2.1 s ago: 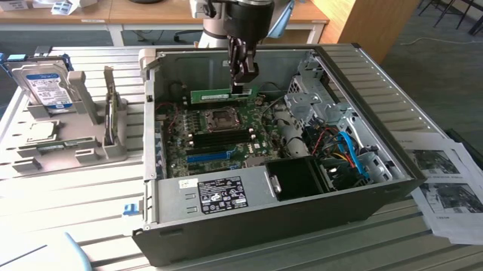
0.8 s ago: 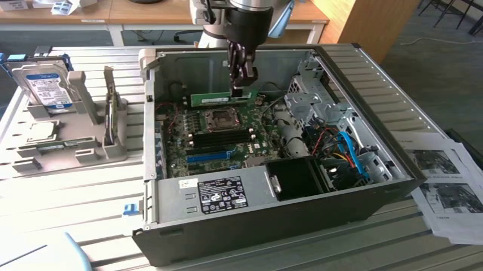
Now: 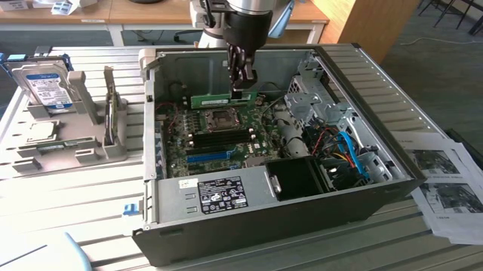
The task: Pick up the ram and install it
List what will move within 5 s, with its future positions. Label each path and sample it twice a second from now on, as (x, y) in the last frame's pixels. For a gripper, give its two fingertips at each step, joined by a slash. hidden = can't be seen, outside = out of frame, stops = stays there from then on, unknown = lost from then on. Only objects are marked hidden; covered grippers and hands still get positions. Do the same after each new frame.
green RAM stick: (223, 101) (223, 102) (223, 103) (223, 104) (223, 105) (223, 106) (223, 107) (223, 109) stops
black robot gripper: (236, 99)/(235, 96) (236, 100)/(235, 97) (236, 101)/(235, 98) (236, 102)/(235, 99) (236, 103)/(235, 100) (235, 104)/(235, 101) (235, 105)/(235, 102) (235, 107)/(235, 104) (235, 108)/(235, 105) stops

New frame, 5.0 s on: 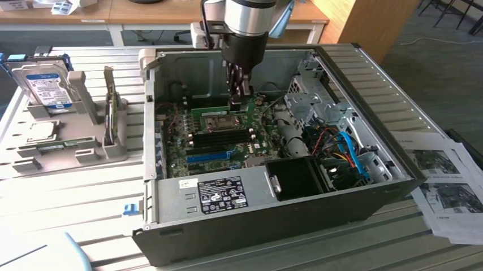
green RAM stick: (223, 112) (223, 113) (223, 115) (223, 116) (223, 117) (223, 118) (223, 119) (223, 120) stops
black robot gripper: (235, 111)/(234, 108) (235, 112)/(234, 109) (235, 113)/(234, 110) (235, 114)/(234, 111) (234, 116)/(233, 112) (234, 117)/(233, 114) (234, 118)/(233, 115) (234, 119)/(233, 116) stops

